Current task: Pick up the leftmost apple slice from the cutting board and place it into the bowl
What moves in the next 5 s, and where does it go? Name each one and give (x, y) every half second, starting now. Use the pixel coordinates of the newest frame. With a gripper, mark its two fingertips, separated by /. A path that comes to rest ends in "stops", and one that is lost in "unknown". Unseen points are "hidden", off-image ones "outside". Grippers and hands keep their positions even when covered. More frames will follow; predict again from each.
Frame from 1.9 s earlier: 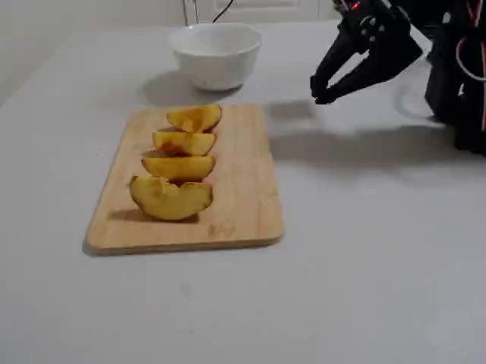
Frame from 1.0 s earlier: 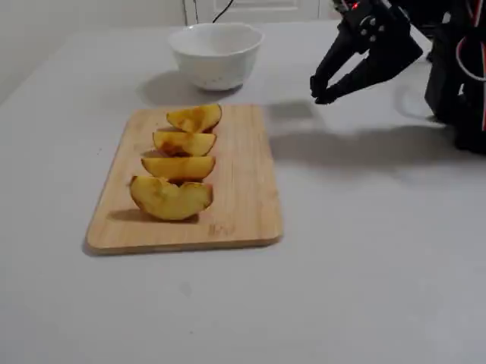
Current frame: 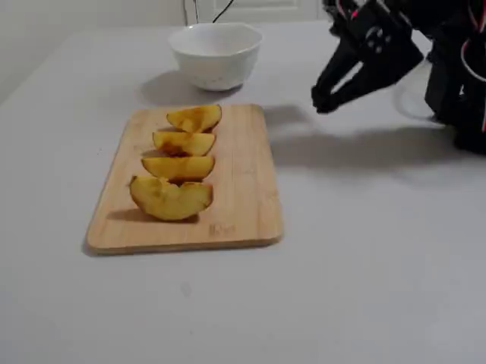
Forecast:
black robot gripper: (314, 104)/(319, 111) (283, 85)/(287, 93) (249, 105)/(251, 116) (212, 151)/(212, 166) (175, 196)/(172, 216) outside outside outside (185, 25)/(209, 40) outside outside

